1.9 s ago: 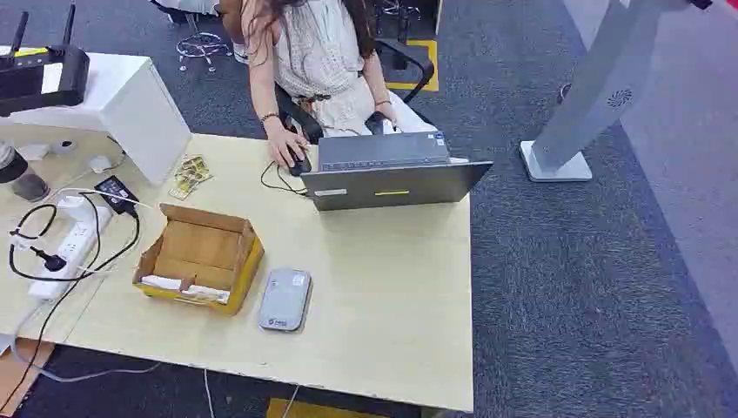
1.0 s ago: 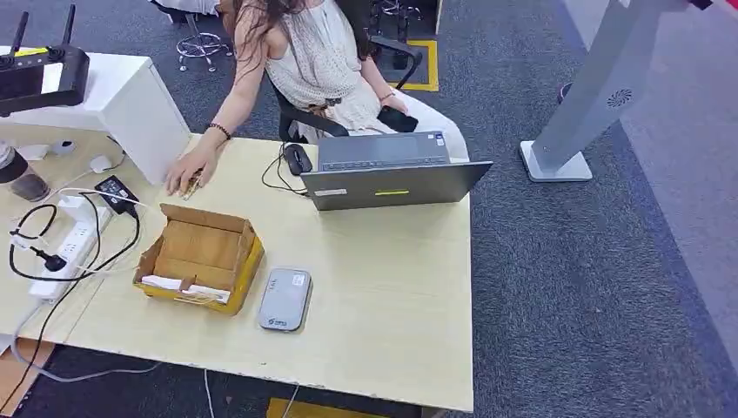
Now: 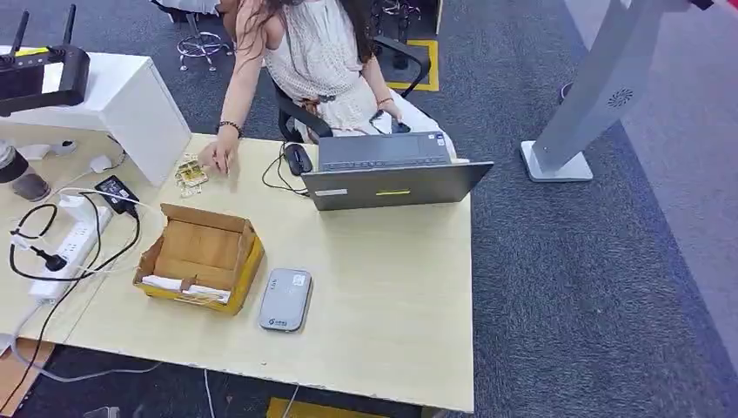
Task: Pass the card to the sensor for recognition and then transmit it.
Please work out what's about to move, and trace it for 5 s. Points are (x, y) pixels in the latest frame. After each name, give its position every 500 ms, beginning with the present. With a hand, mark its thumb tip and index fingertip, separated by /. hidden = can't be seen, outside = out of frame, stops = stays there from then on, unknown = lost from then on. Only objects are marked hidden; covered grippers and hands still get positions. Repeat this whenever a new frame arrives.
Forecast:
yellow patterned card: (208, 165) (232, 159) (179, 158) (170, 188) (164, 212) (158, 234) (145, 230) (142, 227) (186, 230) (230, 234) (270, 238)
black smartphone: (386, 124) (379, 125) (393, 122) (401, 117) (403, 114) (405, 113) (404, 113) (400, 112) (382, 106) (365, 100) (342, 94)
robot hand: (142, 406)/(115, 409) (150, 382)/(123, 375) (108, 372)/(75, 349) (128, 329)/(64, 295) (135, 290)/(74, 244) (138, 252)/(89, 193) (144, 240)/(105, 191) (157, 231)/(128, 192) (197, 232)/(177, 204) (237, 234)/(225, 217) (274, 242)/(269, 231)
human hand on the left: (224, 172)/(210, 167) (234, 151)/(224, 157) (176, 151)/(175, 161) (171, 177)/(173, 190) (160, 197)/(165, 208) (148, 215)/(156, 222) (137, 210)/(147, 217) (145, 198)/(155, 205) (222, 163)/(230, 168) (299, 127)/(306, 131) (333, 92)/(341, 104)
human hand on the right: (400, 117)/(393, 127) (394, 122)/(386, 132) (404, 115)/(399, 126) (410, 110)/(406, 120) (412, 107)/(408, 118) (413, 105)/(409, 117) (413, 105)/(409, 117) (410, 104)/(406, 116) (388, 97)/(390, 112) (367, 91)/(374, 108) (352, 81)/(362, 103)

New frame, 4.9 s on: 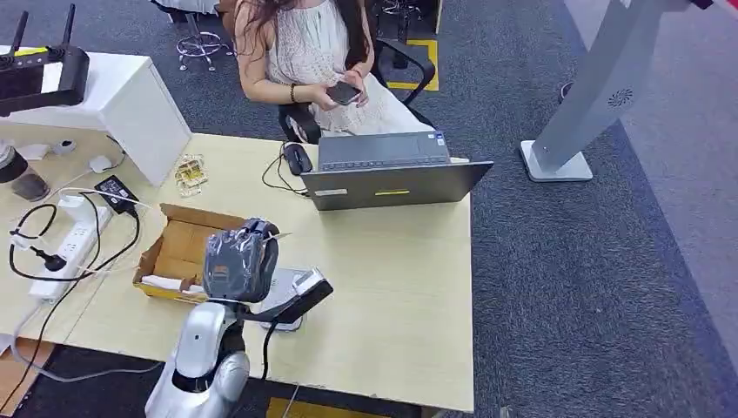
yellow patterned card: (270, 238) hidden hidden hidden hidden (216, 169) (193, 142) (204, 149) (230, 168) (232, 173) (233, 174)
black smartphone: (343, 94) (338, 94) (338, 97) (354, 106) (357, 111) (360, 115) (369, 126) (375, 127) (371, 126) stops
robot hand: (272, 239)/(268, 227) (282, 256)/(275, 245) (292, 272)/(283, 262) (296, 281)/(288, 271) (277, 247)/(269, 236) (217, 171)/(209, 159) (194, 146)/(184, 132) (202, 159)/(188, 128) (221, 202)/(189, 126) (235, 290)/(210, 217) (219, 325)/(193, 256)
human hand on the left: (334, 92)/(343, 104) (330, 92)/(335, 105) (330, 93)/(332, 107) (346, 100)/(348, 117) (349, 105)/(354, 121) (317, 108)/(322, 130) (195, 129)/(206, 166) (203, 141)/(210, 156) (237, 151)/(231, 158) (314, 128)/(317, 138) (349, 122)/(353, 133)
human hand on the right: (352, 81)/(362, 103) outside outside outside (365, 101)/(372, 118) (366, 104)/(373, 119) (380, 118)/(378, 130) (386, 118)/(384, 130) (381, 118)/(380, 130) (372, 115)/(377, 126) (373, 115)/(381, 126)

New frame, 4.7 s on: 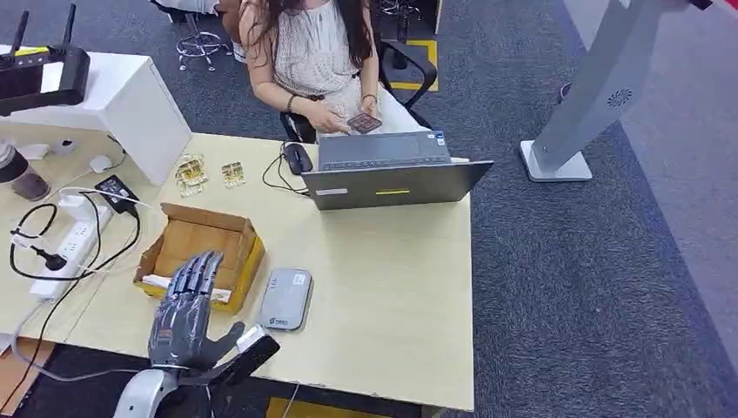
brownish card: hidden hidden (196, 298) (196, 298) (196, 298) (196, 298) (196, 298) (197, 296) (201, 289) (198, 283) (184, 242)
black smartphone: (363, 122) (373, 125) (383, 128) (378, 126) (364, 130) (365, 130) (368, 129) (378, 129) stops
robot hand: (241, 324)/(219, 253) (204, 325)/(175, 258) (166, 326)/(131, 262) (164, 308)/(129, 246) (187, 301)/(157, 237) (194, 304)/(166, 240) (202, 306)/(176, 243) (207, 303)/(188, 251) (202, 293)/(197, 280) (198, 288)/(193, 275) (182, 246)/(174, 231)
human hand on the left: (345, 119)/(351, 130) (351, 124)/(355, 134) (357, 129)/(359, 137) (353, 130)/(355, 139) outside outside outside outside (290, 37)/(294, 35) (196, 131)/(192, 162) (162, 149)/(147, 196)
human hand on the right: (369, 113)/(376, 125) (376, 116)/(384, 127) (384, 119)/(392, 129) (382, 118)/(390, 128) (375, 125)/(376, 134) (376, 124)/(377, 133) (379, 123)/(379, 133) (388, 121)/(388, 131) stops

